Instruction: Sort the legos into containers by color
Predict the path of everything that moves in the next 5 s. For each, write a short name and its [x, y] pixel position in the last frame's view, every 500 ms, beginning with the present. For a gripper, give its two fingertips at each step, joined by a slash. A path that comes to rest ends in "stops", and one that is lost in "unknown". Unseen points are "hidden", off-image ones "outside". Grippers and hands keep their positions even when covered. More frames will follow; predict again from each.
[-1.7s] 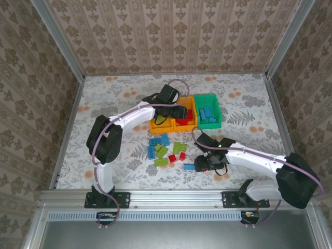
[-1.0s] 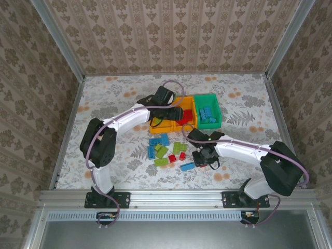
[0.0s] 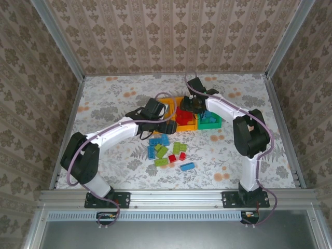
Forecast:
narrow blue lego brick: [187, 167] [187, 167] [187, 167] [187, 167] hidden hidden hidden [206, 116] stops
robot's left gripper: [159, 124]/[173, 127] [153, 128]/[169, 131] [141, 133]/[158, 134] [139, 133]/[156, 133] [138, 134]/[155, 133] [138, 134]/[156, 134] [142, 136]/[159, 136] [144, 141]/[161, 141] [150, 144]/[163, 146] [152, 146]/[164, 150] [155, 146]/[165, 149]
robot's right gripper: [183, 108]/[189, 109] [175, 114]/[190, 116] [178, 148]/[196, 145] [180, 167]/[198, 162] [182, 169]/[195, 165] [190, 155]/[202, 153] [206, 119]/[218, 120] [204, 113]/[216, 114] stops

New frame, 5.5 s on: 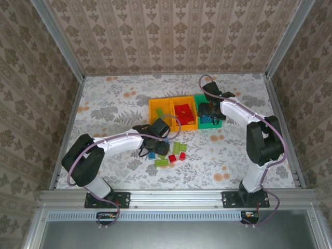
lime green lego brick: [164, 153] [165, 153] [166, 152] [167, 146] [175, 139] [181, 139] [185, 139] [185, 139] stops
robot's left gripper: [155, 146]/[164, 150] [156, 148]/[163, 150] [156, 148]/[162, 150] [158, 142]/[164, 144] [164, 136]/[170, 138] [171, 137]/[177, 139] [171, 137]/[179, 140] [165, 135]/[176, 138] [156, 132]/[169, 134] [149, 128]/[163, 130] [140, 130]/[155, 131]
robot's right gripper: [203, 114]/[218, 116] [203, 114]/[218, 116] [203, 114]/[218, 116] [203, 115]/[218, 117] [202, 116]/[217, 118] [202, 123]/[217, 126] [200, 129]/[214, 132] [190, 133]/[203, 138] [185, 135]/[197, 142] [182, 134]/[192, 140] [186, 137]/[192, 140]

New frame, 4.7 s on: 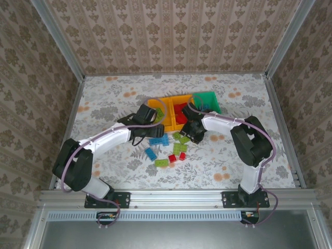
lime green lego brick: [186, 139] [188, 140] [187, 130] [172, 117] [163, 110] stops
robot's left gripper: [146, 129]/[160, 131] [139, 130]/[153, 130] [136, 130]/[151, 130] [134, 132]/[150, 131] [134, 134]/[150, 133] [133, 134]/[150, 133] [132, 135]/[149, 133] [131, 135]/[149, 133] [132, 135]/[149, 133] [144, 137]/[161, 142] [161, 147]/[172, 159]
robot's right gripper: [184, 135]/[192, 141] [187, 136]/[193, 140] [187, 124]/[193, 127] [167, 101]/[173, 103] [159, 104]/[172, 105] [173, 128]/[187, 129] [178, 155]/[190, 156] [181, 157]/[190, 159] [184, 154]/[188, 155] [189, 115]/[194, 116] [183, 105]/[191, 107]

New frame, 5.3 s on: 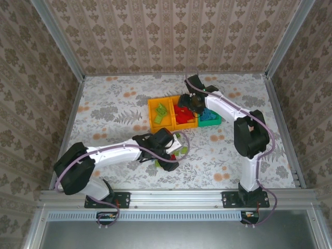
small red lego brick: [172, 158] hidden hidden [175, 147] [179, 123] [185, 106] [186, 103] hidden hidden hidden hidden
small lime green lego brick: [184, 150] [184, 150] [184, 150] [184, 150] [184, 150] [184, 150] hidden hidden hidden [161, 119] [163, 123]
robot's left gripper: [166, 151]/[175, 164] [170, 154]/[176, 166] [170, 158]/[173, 165] [172, 152]/[175, 157] [177, 112]/[181, 116] [180, 112]/[185, 113] [180, 108]/[190, 110] [170, 107]/[182, 107] [147, 116]/[161, 115] [135, 128]/[152, 126] [132, 137]/[149, 135]
robot's right gripper: [181, 105]/[193, 109] [187, 106]/[200, 110] [194, 106]/[206, 111] [197, 111]/[210, 116] [196, 133]/[209, 137] [185, 145]/[199, 148] [181, 150]/[193, 151] [183, 149]/[188, 150] [167, 119]/[172, 120] [158, 112]/[167, 114] [158, 116]/[169, 118]

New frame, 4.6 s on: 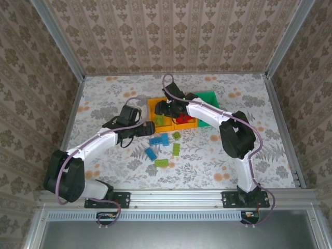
blue lego brick: [150, 154] [150, 154] [150, 154] hidden [166, 131] [200, 106] [208, 105] stops
robot's left gripper: [135, 130]/[151, 128] [130, 138]/[147, 135] [115, 140]/[131, 133] [114, 142]/[130, 135] [116, 142]/[132, 135] [126, 140]/[142, 135] [133, 140]/[149, 137] [132, 138]/[148, 135] [125, 139]/[141, 134] stops
robot's right gripper: [158, 112]/[167, 114] [158, 122]/[169, 122] [149, 155]/[160, 150] [150, 157]/[156, 153] [162, 133]/[167, 132] [202, 106]/[207, 107] [205, 103]/[216, 104] [178, 126]/[190, 125] [161, 146]/[173, 143] [160, 144]/[171, 141] [164, 144]/[169, 143]

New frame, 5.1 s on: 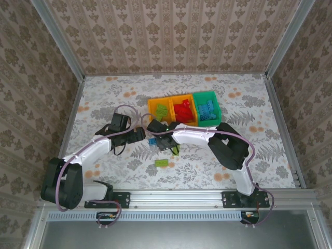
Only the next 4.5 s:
yellow bin with green bricks: [160, 115] [160, 115] [160, 115] [160, 115] [160, 115] [160, 115] [160, 115] [160, 115] [159, 115] [149, 114]
yellow bin with red bricks: [184, 112] [184, 112] [184, 112] [184, 112] [184, 112] [184, 112] [184, 112] [183, 111] [182, 111] [173, 110]
green bin: [207, 109] [207, 109] [207, 109] [207, 109] [207, 109] [207, 109] [207, 109] [206, 109] [205, 108] [196, 107]
narrow blue lego brick: [205, 116] [205, 116] [205, 116] [205, 116] [205, 116] [205, 116] [205, 116] [205, 116] [204, 115] [195, 114]
blue lego brick: [210, 106] [210, 106] hidden hidden hidden hidden [209, 106] [209, 105] [208, 105] [198, 104]
light blue lego brick: hidden hidden hidden [206, 107] [206, 107] [206, 107] [206, 107] [206, 107] [206, 107] [197, 106]
robot's left gripper: [125, 139]/[141, 134] [130, 139]/[146, 137] [142, 136]/[157, 142] [145, 137]/[159, 143] [146, 137]/[162, 142] [146, 144]/[163, 143] [147, 143]/[161, 141] [149, 142]/[159, 141] [156, 129]/[167, 129] [170, 115]/[181, 116]
robot's right gripper: [164, 144]/[169, 143] [175, 139]/[180, 138] [204, 114]/[209, 114] [204, 107]/[212, 109] [204, 111]/[214, 113] [205, 113]/[215, 115] [206, 114]/[216, 116] [212, 111]/[223, 113] [221, 112]/[230, 115] [210, 113]/[218, 115]

